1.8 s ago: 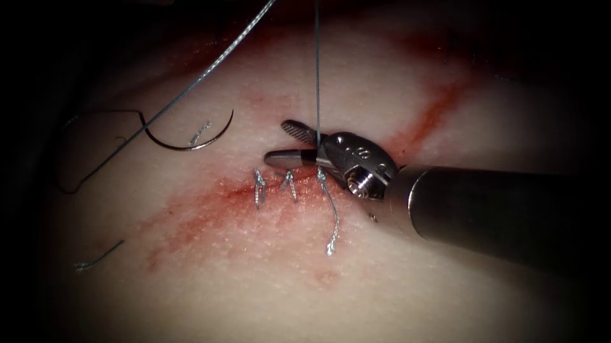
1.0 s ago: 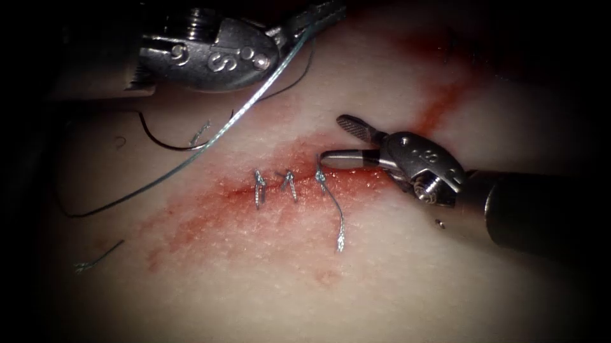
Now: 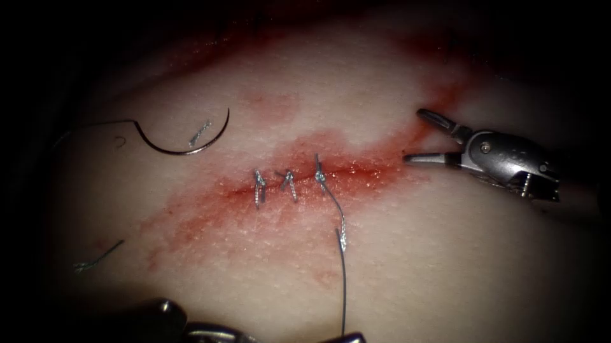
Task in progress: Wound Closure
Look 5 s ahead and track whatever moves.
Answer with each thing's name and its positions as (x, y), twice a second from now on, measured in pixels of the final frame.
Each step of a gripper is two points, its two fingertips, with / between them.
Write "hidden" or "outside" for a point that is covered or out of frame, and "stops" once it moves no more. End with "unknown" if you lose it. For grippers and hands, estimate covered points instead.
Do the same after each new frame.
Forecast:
long blue suture thread: (344, 284) (359, 277) (361, 277) (362, 277) stops
short blue suture tail: (342, 224) (342, 224) (342, 224) (342, 224) (342, 224) (341, 222) (339, 218) (337, 214) (329, 213) stops
left gripper: (361, 336)/(368, 342) (263, 327)/(256, 342) (263, 197)/(261, 281) (316, 189)/(305, 260) (357, 205)/(337, 254) (357, 211)/(338, 249) (353, 212)/(342, 236) (349, 212)/(346, 223) (341, 210)/(339, 219) (339, 212)/(338, 221) (341, 215)/(340, 224)
right gripper: (418, 112)/(404, 158) (402, 130)/(390, 177) (419, 126)/(410, 175) (432, 113)/(421, 165) (436, 105)/(424, 159) (422, 111)/(413, 164) (399, 125)/(394, 177) (376, 138)/(374, 191) (321, 163)/(327, 208) (294, 169)/(301, 212) (276, 171)/(283, 213)

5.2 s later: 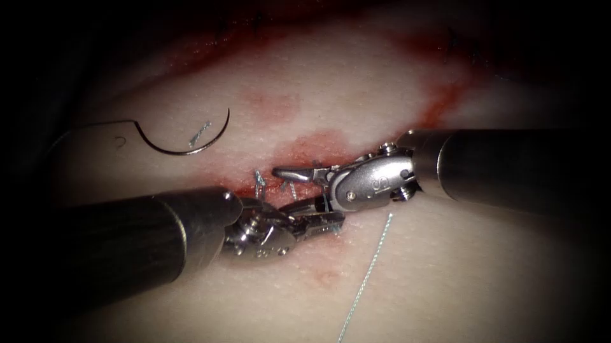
curved suture needle: (186, 148) (186, 148) (186, 148) (186, 148) (186, 148) (186, 148) (186, 148) (186, 148) (186, 148) (189, 141) (211, 115)
long blue suture thread: (366, 277) (368, 278) (369, 278) (369, 278) (369, 278) (369, 278) (369, 278) (369, 278) (369, 278) (385, 286) (404, 302)
short blue suture tail: (329, 217) (303, 229) (236, 221) (161, 203) (160, 203) (150, 201) stops
left gripper: (344, 216)/(342, 226) (318, 229)/(316, 240) (257, 218)/(256, 228) (185, 198)/(184, 209) (161, 197)/(156, 231) (131, 163)/(123, 235) (163, 141)/(166, 198) (195, 119)/(208, 161) (213, 124)/(228, 161) (219, 128)/(230, 159) (244, 119)/(246, 131)
right gripper: (273, 171)/(278, 212) (289, 169)/(289, 217) (320, 153)/(316, 206) (352, 136)/(344, 191) (345, 142)/(337, 197) (345, 144)/(337, 198) (347, 142)/(339, 197) (348, 140)/(340, 196) (348, 136)/(342, 193) (352, 134)/(345, 191) (371, 121)/(363, 178)

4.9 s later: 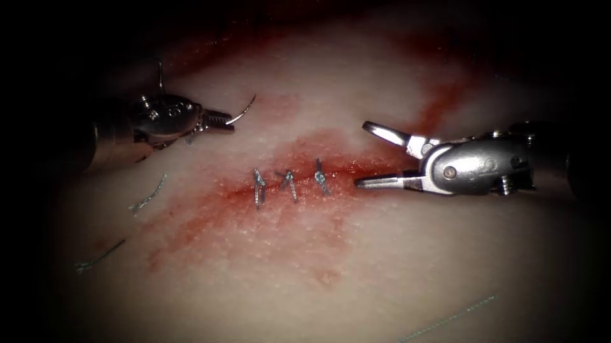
curved suture needle: (199, 115) (259, 113) (309, 131) (334, 173) (343, 188) (346, 194) (353, 184) (361, 171) (362, 138) (360, 131) (359, 132)
long blue suture thread: (447, 318) (232, 236) (111, 179) (129, 164) (137, 162) (138, 162) (152, 151) (168, 138) (222, 123) (232, 117) (234, 117)
left gripper: (231, 117)/(234, 129) (294, 126)/(294, 138) (346, 151)/(342, 165) (371, 194)/(365, 209) (378, 209)/(371, 224) (383, 215)/(376, 229) (381, 189)/(370, 236) (378, 157)/(361, 244) (374, 139)/(363, 234) (387, 157)/(387, 205) (385, 175)/(385, 190)
right gripper: (364, 125)/(356, 183) (399, 106)/(392, 160) (408, 97)/(405, 143) (379, 98)/(383, 134) (340, 109)/(345, 144) (317, 119)/(323, 155) (319, 121)/(324, 149) (327, 123)/(330, 139) (339, 100)/(337, 110) stops

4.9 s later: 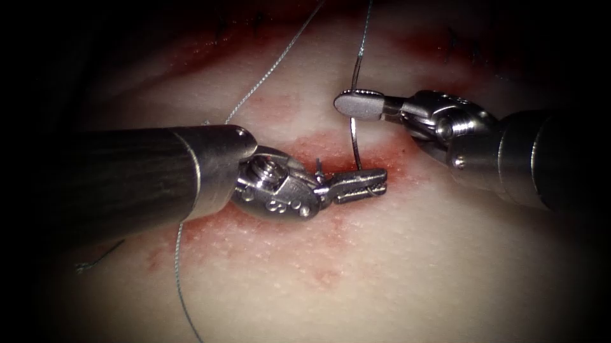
curved suture needle: (358, 131) (361, 134) (365, 136) (366, 136) (371, 128) (373, 141) (368, 141) (363, 124) (357, 119) (355, 126) (353, 140)
long blue suture thread: (231, 117) (243, 118) (256, 119) (257, 118) (264, 117) (260, 116) (258, 115) (262, 111) (258, 102) (259, 97) (260, 93)
left gripper: (386, 174)/(386, 189) (385, 179)/(384, 194) (384, 184)/(382, 199) (387, 185)/(385, 200) (370, 151)/(372, 218) (356, 167)/(357, 214) (352, 198)/(352, 207) (352, 206)/(352, 214) (354, 213)/(355, 220) stops
right gripper: (337, 97)/(335, 104) (340, 99)/(340, 114) (344, 101)/(345, 125) (342, 101)/(342, 113) (348, 92)/(347, 100) (349, 98)/(349, 111) (348, 97)/(347, 111) (348, 82)/(344, 97) (343, 81)/(339, 97) (339, 90)/(336, 104) (333, 107)/(331, 121)

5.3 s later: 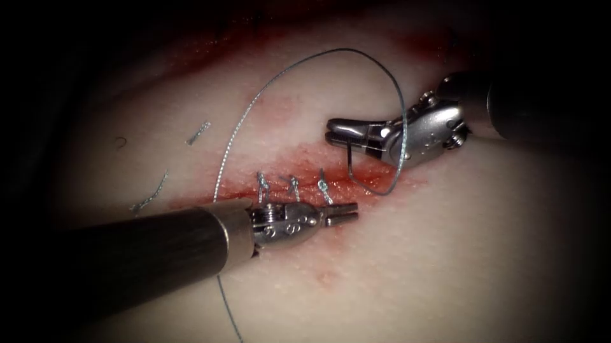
curved suture needle: (349, 153) (353, 159) (354, 148) (349, 150) (345, 164) (347, 180) (346, 210) (350, 189) (352, 183) (353, 180) (353, 173)
long blue suture thread: (262, 91) (265, 94) (267, 94) (259, 97) (254, 100) (256, 109) (263, 113) (254, 105) stops
left gripper: (357, 207)/(358, 217) (358, 202)/(359, 212) (362, 207)/(363, 215) (356, 210)/(357, 219) (346, 214)/(347, 221) (344, 217)/(345, 224) (340, 220)/(341, 228) (327, 214)/(328, 223) (342, 174)/(339, 236) (357, 192)/(354, 226) (364, 198)/(364, 212)
right gripper: (327, 124)/(326, 137) (333, 130)/(330, 143) (336, 117)/(333, 131) (327, 110)/(324, 125) (319, 122)/(317, 138) (321, 138)/(320, 152) (330, 170)/(330, 181) (353, 131)/(354, 154) (424, 110)/(432, 130) (409, 114)/(415, 137) (403, 119)/(409, 145)

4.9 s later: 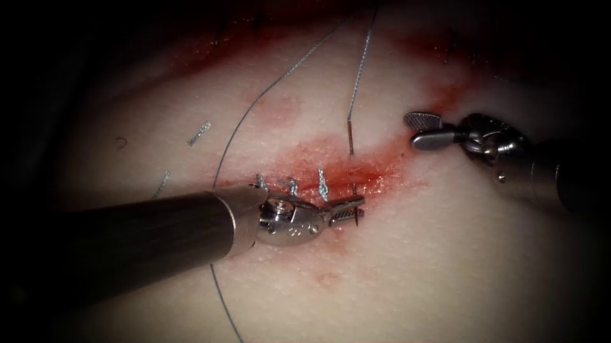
curved suture needle: (354, 175) (350, 162) (355, 207) (360, 253) (369, 236) (380, 204) (390, 172) (391, 175) (391, 175) (391, 179) (398, 175)
long blue suture thread: (255, 103) (231, 104) (212, 102) (193, 100) (191, 100) (195, 100) stops
left gripper: (364, 199)/(364, 213) (366, 193)/(367, 204) (369, 232)/(369, 244) (372, 271)/(372, 284) (382, 263)/(382, 277) (393, 242)/(393, 257) (405, 222)/(405, 237) (408, 224)/(408, 240) (409, 224)/(409, 240) (409, 228)/(410, 243) (387, 188)/(395, 266)
right gripper: (405, 118)/(411, 142) (397, 124)/(401, 158) (398, 129)/(404, 167) (400, 135)/(406, 176) (397, 141)/(404, 177) (393, 148)/(400, 174) (389, 154)/(396, 172) (376, 152)/(386, 168) (375, 164)/(382, 177) (370, 163)/(371, 172) (374, 150)/(375, 158)

